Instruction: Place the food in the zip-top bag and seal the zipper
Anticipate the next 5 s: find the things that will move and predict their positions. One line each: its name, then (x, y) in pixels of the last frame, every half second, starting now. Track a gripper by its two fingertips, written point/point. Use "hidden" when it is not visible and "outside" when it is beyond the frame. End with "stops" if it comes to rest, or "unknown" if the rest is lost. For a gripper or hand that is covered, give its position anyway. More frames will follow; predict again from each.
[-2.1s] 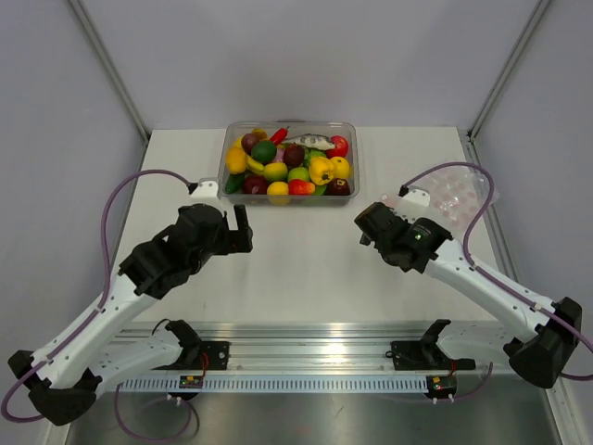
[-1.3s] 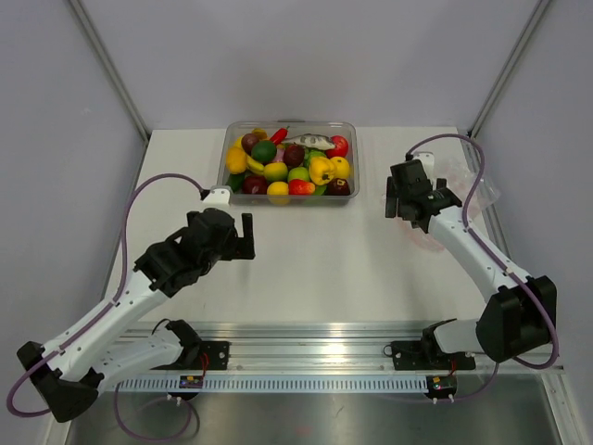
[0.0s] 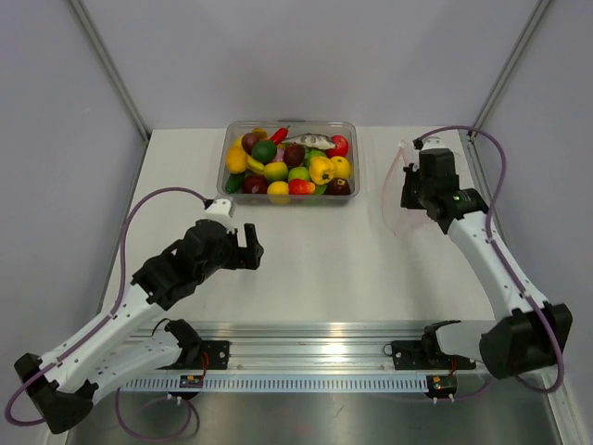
clear zip-top bag: (422, 190) (393, 212) (375, 227) (373, 225) (371, 217) (377, 226) (381, 224) (392, 227) (396, 229) stops
robot's left gripper: (230, 246)/(262, 249) (279, 250)/(304, 258) (307, 240)/(332, 246) (338, 235)/(342, 236) (345, 222)/(345, 222) (334, 232)/(334, 232) (305, 204)/(324, 213) (286, 181)/(308, 183) (296, 168)/(322, 171) (307, 162)/(333, 163) (313, 173)/(333, 171)
robot's right gripper: (404, 197)/(404, 197) (361, 226)/(361, 226) (360, 225)/(360, 225) (366, 236)/(366, 236) (411, 207)/(411, 207) (396, 216)/(396, 216) (368, 208)/(368, 208) (387, 219)/(387, 219) (394, 225)/(394, 225) (388, 225)/(388, 225) (387, 225)/(387, 225)

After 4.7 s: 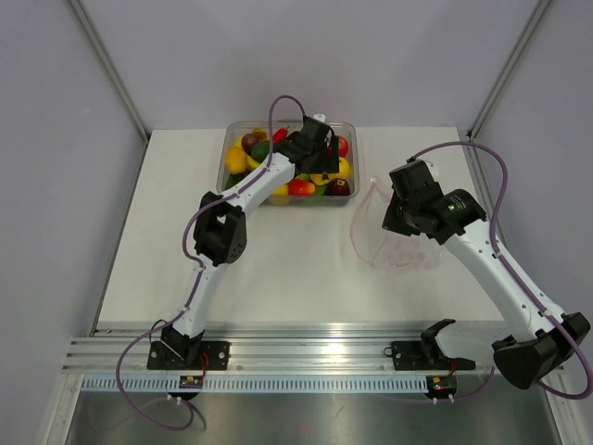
clear zip-top bag: (395, 231) (394, 232) (391, 231) (381, 227) (370, 219) (361, 230) (365, 239) (371, 240) stops
yellow bell pepper: (322, 170) (322, 170) (316, 166) (316, 169) (328, 199) (339, 216) (361, 240) (382, 250) (390, 254) stops
robot's left gripper: (309, 169)/(335, 169) (313, 173)/(331, 172) (304, 165)/(322, 165) (300, 170)/(318, 173) (318, 206)/(333, 209) (327, 217)/(341, 219) (319, 214)/(343, 223) (284, 180)/(305, 183) (285, 180)/(313, 178) (292, 183)/(318, 182) (295, 185)/(319, 185)
robot's right gripper: (387, 225)/(387, 225) (386, 226)/(386, 226) (384, 225)/(384, 225) (357, 210)/(357, 210) (345, 200)/(345, 200) (340, 208)/(340, 208) (347, 218)/(347, 218) (361, 219)/(361, 219) stops

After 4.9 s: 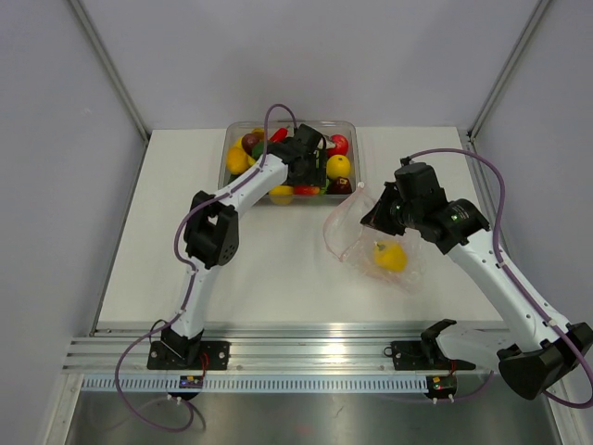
clear zip-top bag: (372, 241) (370, 240) (357, 234) (351, 232) (352, 232) (351, 233) (350, 234) (350, 233) (352, 236) stops
yellow bell pepper: (390, 256) (389, 256) (374, 249) (366, 245) (368, 243) (368, 243) (368, 244) (369, 245) (373, 247) stops
red-orange mango: (306, 188) (302, 177) (301, 186) (309, 202) (320, 216) (333, 228) (347, 240) (351, 244) (354, 247) stops
robot's left gripper: (295, 185)/(319, 185) (291, 175)/(316, 176) (286, 160)/(313, 163) (301, 201)/(323, 203) (313, 209)/(334, 210) (313, 203)/(338, 208) (310, 190)/(334, 197) (238, 168)/(267, 164) (222, 162)/(252, 159) stops
robot's right gripper: (364, 221)/(364, 221) (361, 220)/(361, 220) (334, 198)/(334, 198) (331, 197)/(331, 197) (334, 201)/(334, 201) (337, 205)/(337, 205) (334, 208)/(334, 208) (345, 215)/(345, 215) (346, 220)/(346, 220) stops

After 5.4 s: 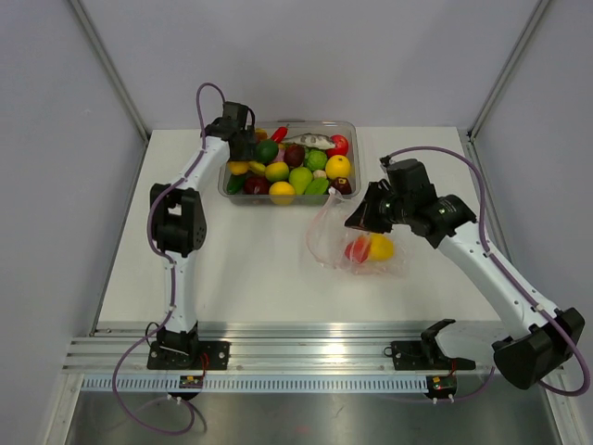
clear zip-top bag: (355, 237) (357, 237) (347, 232) (340, 229) (345, 233) (349, 237) (370, 245) (371, 246) (370, 245) (368, 244) (365, 242)
yellow bell pepper: (378, 247) (380, 247) (370, 244) (362, 241) (364, 242) (372, 245) (396, 253) (399, 253) stops
red-orange mango: (358, 248) (359, 248) (348, 241) (340, 236) (344, 241) (354, 252) (381, 262) (382, 262) (382, 262) (380, 261) (378, 259)
yellow-orange mango: (238, 161) (241, 164) (268, 181) (294, 199) (314, 219) (334, 239) (359, 251) stops
robot's left gripper: (229, 160)/(248, 160) (232, 161)/(252, 161) (252, 164)/(272, 165) (286, 195)/(303, 197) (300, 211)/(325, 214) (299, 202)/(322, 212) (257, 157)/(288, 161) (274, 154)/(301, 158) (282, 148)/(307, 152) (289, 153)/(303, 155) (283, 147)/(301, 151)
robot's right gripper: (347, 224)/(347, 224) (349, 225)/(349, 225) (328, 207)/(328, 207) (315, 199)/(315, 199) (324, 204)/(324, 204) (349, 218)/(349, 218) (374, 234)/(374, 234) (370, 234)/(370, 234) (366, 232)/(366, 232) (363, 230)/(363, 230) (353, 223)/(353, 223)

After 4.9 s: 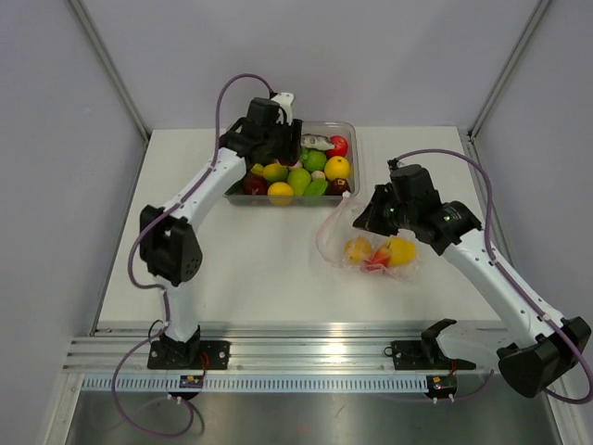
yellow bell pepper: (399, 251) (397, 250) (390, 246) (382, 244) (381, 243) (387, 239) (393, 236) (393, 235) (393, 236) (393, 236) (389, 240)
red-orange mango: (378, 259) (376, 258) (371, 256) (366, 256) (368, 256) (375, 254) (380, 254) (381, 253) (380, 253) (378, 253) (373, 255)
dark red apple: (288, 155) (315, 207) (333, 238) (336, 251) (338, 256) (344, 257) (348, 257) (349, 256) (349, 255) (348, 254) (343, 252)
dark green avocado: hidden (265, 152) (265, 152) (265, 152) hidden hidden (265, 152) hidden hidden (294, 181) (311, 220)
robot's left gripper: (283, 148)/(301, 152) (315, 200)/(330, 206) (330, 220)/(349, 226) (329, 228)/(349, 242) (277, 190)/(295, 199) (251, 136)/(282, 140) (251, 141)/(279, 145) (261, 154)/(281, 157) (258, 140)/(280, 143) (288, 181)/(310, 190) (312, 227)/(330, 233)
robot's right gripper: (355, 224)/(355, 224) (348, 220)/(348, 220) (345, 217)/(345, 217) (348, 221)/(348, 221) (349, 226)/(349, 226) (351, 227)/(351, 227) (347, 228)/(347, 228) (344, 226)/(344, 226) stops

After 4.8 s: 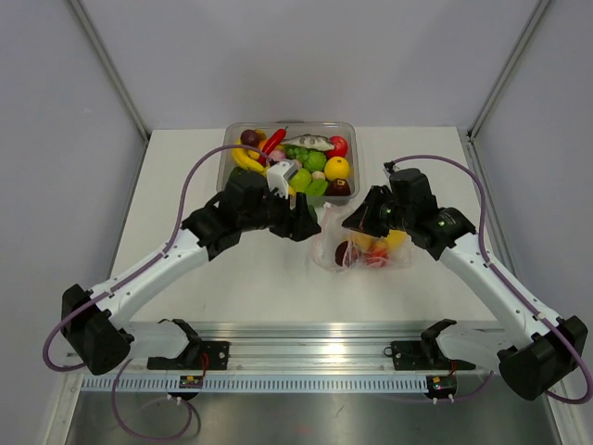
clear zip-top bag: (359, 241) (354, 244) (350, 248) (350, 252) (352, 253) (352, 252) (348, 244) (353, 224) (364, 239) (366, 254) (364, 253)
yellow bell pepper: (392, 236) (382, 249) (376, 258) (376, 263) (379, 265) (377, 265) (367, 261) hidden (384, 264) (390, 275) (391, 273)
red-orange mango: (377, 253) (363, 260) (355, 265) (355, 271) (359, 275) (358, 275) (349, 273) (342, 264) (376, 278) (380, 292) (378, 291)
yellow-orange mango: (362, 240) (354, 245) (351, 248) (349, 252) (347, 255) (346, 254) (338, 245) (343, 226) (361, 239) (361, 256) (361, 257)
dark red apple: (347, 253) (335, 250) (332, 250) (334, 256) (337, 267) (338, 267) (337, 261) (346, 244) (372, 257) (367, 277) (365, 276)
dark green avocado: (307, 216) (321, 229) (327, 238) (338, 242) (363, 246) (365, 246) hidden (350, 220) (378, 243) (386, 256) (385, 253)
robot's left gripper: (302, 220)/(320, 228) (324, 232)/(343, 237) (332, 225)/(352, 231) (318, 221)/(343, 231) (303, 225)/(325, 236) (309, 243)/(323, 247) (320, 235)/(320, 235) (340, 202)/(340, 202) (344, 207)/(354, 214) (279, 170)/(306, 184) (245, 141)/(278, 145)
robot's right gripper: (344, 224)/(344, 224) (342, 223)/(343, 223) (339, 218)/(340, 218) (341, 224)/(341, 224) (345, 224)/(345, 225) (348, 225)/(349, 226) (351, 224)/(351, 224) (381, 200)/(381, 200) (389, 212)/(390, 212) (378, 223)/(378, 223) (368, 220)/(368, 220)

